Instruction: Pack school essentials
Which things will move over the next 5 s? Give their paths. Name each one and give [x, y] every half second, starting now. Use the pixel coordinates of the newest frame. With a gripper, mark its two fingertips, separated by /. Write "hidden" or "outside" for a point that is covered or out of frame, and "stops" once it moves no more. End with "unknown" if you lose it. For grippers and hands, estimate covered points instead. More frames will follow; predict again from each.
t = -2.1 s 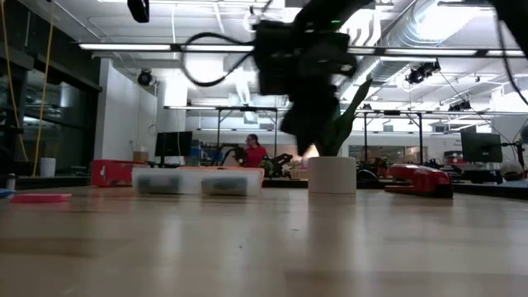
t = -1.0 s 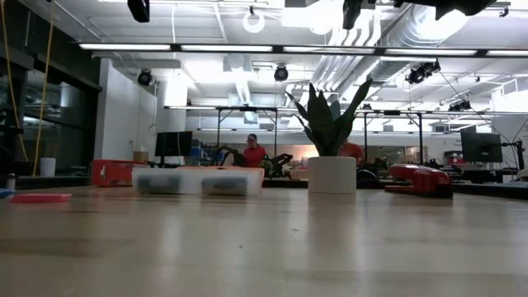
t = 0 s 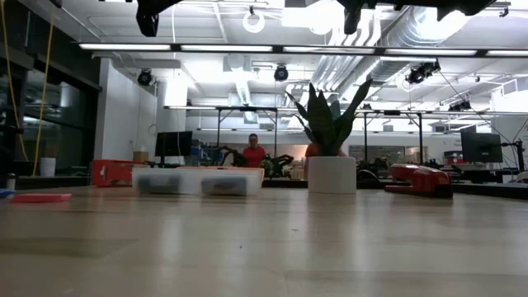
robot's left gripper: outside [195, 15]/outside [88, 106]/[110, 91] outside outside outside outside outside [165, 1]/outside outside outside
robot's right gripper: outside outside outside outside outside outside/[309, 1] outside/[309, 2] [309, 2]/[309, 5] [309, 1]/[309, 5] outside outside

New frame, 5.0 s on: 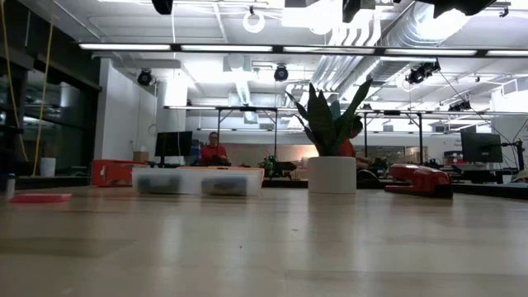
blue pen: hidden hidden [218, 149] [216, 168] [214, 180] stops
robot's left gripper: outside [219, 83]/[219, 83] [223, 153]/[222, 154] [220, 165]/[219, 166] [221, 151]/[219, 153] [238, 12]/[240, 0] outside outside outside outside outside
robot's right gripper: outside outside outside outside outside outside outside outside outside outside [470, 13]/[466, 22]

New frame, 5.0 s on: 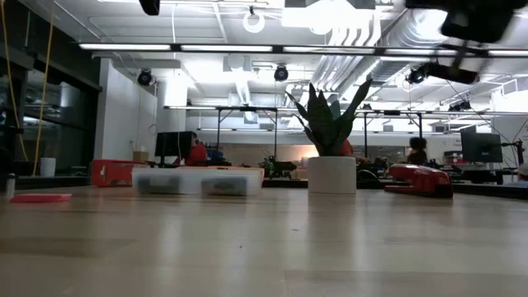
grey-green pencil with red eraser: hidden hidden hidden hidden [524, 213] hidden [317, 53] [280, 5] [271, 4] [258, 4] [249, 5]
robot's left gripper: outside outside outside outside outside outside outside outside outside [245, 7]/outside [270, 11]/outside
robot's right gripper: [470, 13]/[466, 22] outside outside outside outside [473, 150]/[473, 150] [297, 40]/[297, 40] outside outside outside outside

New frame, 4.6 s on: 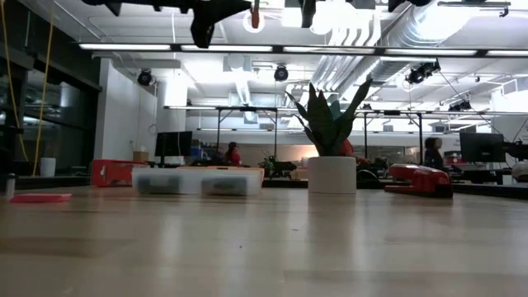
grey-green pencil with red eraser: [256, 4] [248, 5] [239, 6] [224, 7] [178, 2] [183, 8] [189, 73] [196, 158] [203, 158] [196, 180] [196, 180]
robot's left gripper: [251, 5]/outside [271, 9]/outside outside outside outside outside [191, 100]/[191, 100] [183, 165]/[183, 165] [196, 167]/[196, 167] [195, 164]/[193, 168] [209, 106]/[211, 104]

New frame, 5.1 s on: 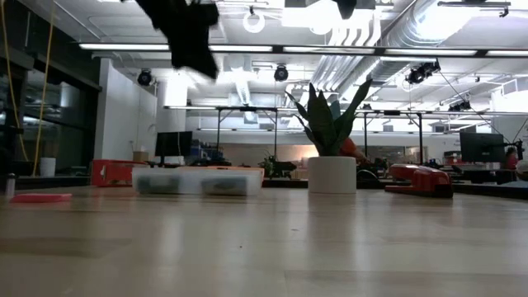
pink pen: hidden hidden hidden hidden hidden hidden hidden hidden hidden [406, 70] [312, 19]
robot's left gripper: [214, 83]/[218, 77] outside outside outside outside outside outside outside outside outside outside
robot's right gripper: outside outside outside outside outside outside outside outside outside [369, 56]/[369, 56] outside

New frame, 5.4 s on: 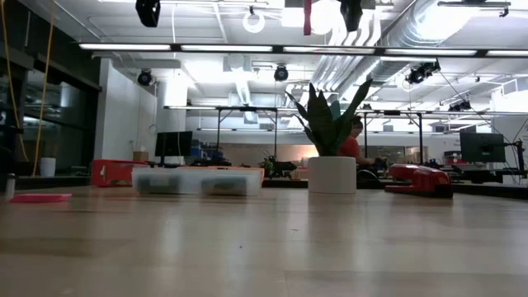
pink pen: [308, 12] [264, 23] [243, 13] [220, 11] [197, 8] [178, 5] [177, 7] [188, 40] [200, 140] [210, 166] [206, 179]
robot's left gripper: outside [224, 10]/outside [258, 7]/outside outside [230, 17]/[230, 15] outside outside [206, 33]/[206, 32] [203, 152]/[204, 152] [213, 174]/[213, 174] [212, 167]/[213, 168]
robot's right gripper: outside [264, 7]/[264, 7] outside outside outside/[265, 6] outside outside outside outside stops

